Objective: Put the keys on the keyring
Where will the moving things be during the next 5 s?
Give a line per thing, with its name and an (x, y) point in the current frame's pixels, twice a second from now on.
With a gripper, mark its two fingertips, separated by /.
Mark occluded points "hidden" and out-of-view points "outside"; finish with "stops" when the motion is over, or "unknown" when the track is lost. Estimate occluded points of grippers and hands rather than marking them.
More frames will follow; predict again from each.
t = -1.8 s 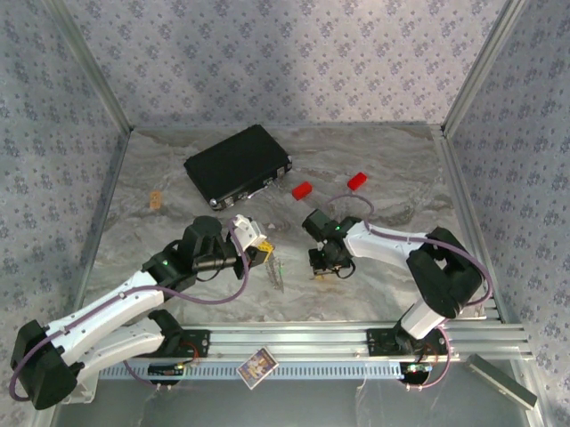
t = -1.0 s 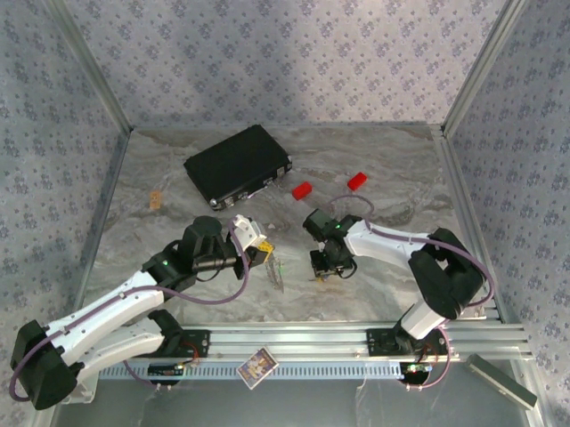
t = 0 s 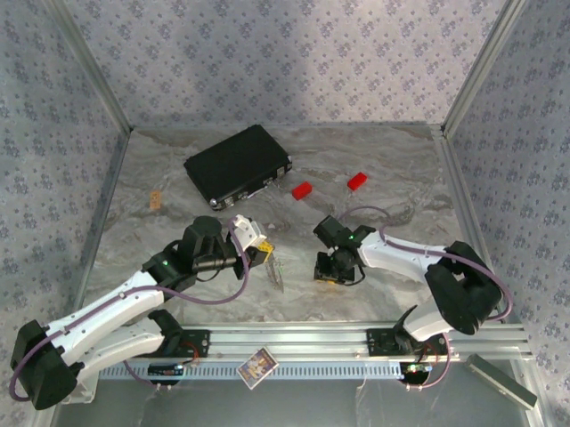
key with blue tag: (317, 279) (317, 280) (317, 280) (317, 280) (316, 279) (315, 280) (314, 280) (314, 269) hidden (290, 230) (279, 253)
robot's right gripper: (319, 278)/(327, 280) (322, 279)/(327, 280) (324, 279)/(326, 279) (324, 277)/(327, 277) (324, 276)/(326, 276) (323, 275)/(324, 275) (321, 276)/(324, 276) (324, 273)/(324, 273) (310, 233)/(310, 233) (290, 231)/(290, 231) (279, 248)/(279, 247)

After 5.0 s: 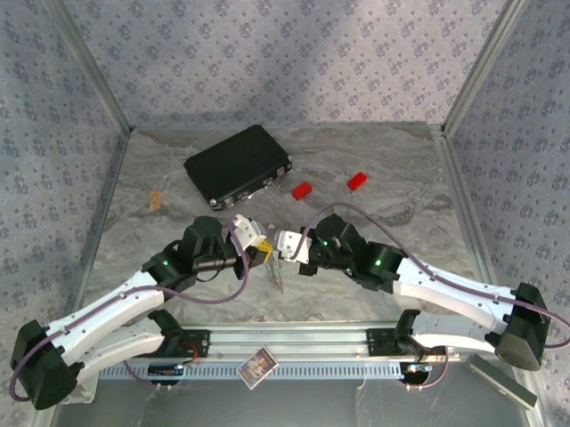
key with blue tag: (279, 253) (277, 255) (275, 257) (273, 258) (271, 258) (270, 258) (272, 263) (275, 266) (277, 260) (280, 255) (280, 255)

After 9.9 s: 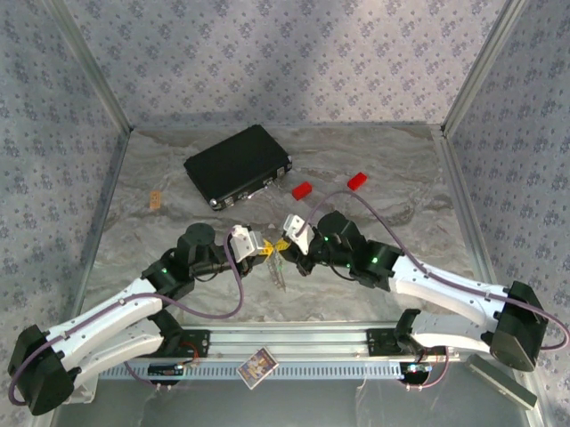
robot's right gripper: (278, 246)/(278, 245) (283, 235)/(284, 235) (283, 239)/(283, 239) (281, 252)/(281, 252) (279, 252)/(280, 252) (281, 249)/(281, 248) (279, 246)/(279, 246) (282, 241)/(282, 241) (285, 239)/(285, 239) (281, 244)/(281, 244) (279, 241)/(279, 241)

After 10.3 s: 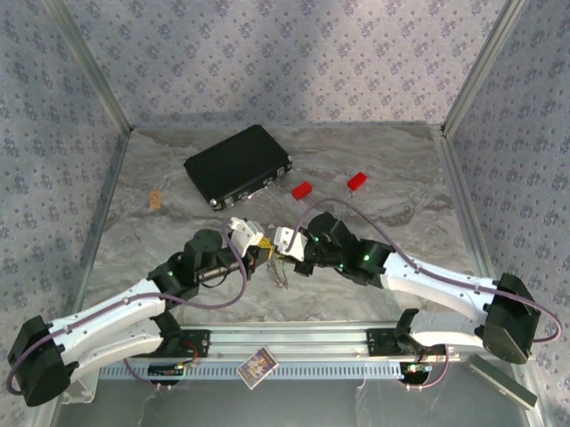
key with blue tag: (277, 254) (281, 254) (286, 259) (285, 259) (286, 259) (286, 259) (282, 266) (283, 264) stops
key with green tag: (281, 265) (279, 267) (290, 271) (289, 273) (291, 272) (289, 272) (282, 275) (286, 280) (282, 274) (286, 274) (289, 275)
robot's left gripper: (273, 244)/(273, 244) (275, 247)/(275, 247) (279, 249)/(279, 249) (280, 249)/(280, 249) (281, 250)/(281, 250) (268, 244)/(274, 255) (274, 253)/(277, 260) (278, 258)/(278, 258) (277, 255)/(277, 255) (281, 257)/(281, 257) (280, 251)/(281, 256)
robot's right gripper: (277, 251)/(277, 251) (294, 254)/(298, 241) (286, 252)/(289, 244) (284, 253)/(285, 247) (282, 251)/(282, 250) (285, 249)/(285, 249) (282, 257)/(282, 256) (284, 257)/(284, 250) (287, 257)/(289, 247) (282, 254)/(282, 254) (281, 253)/(281, 253)

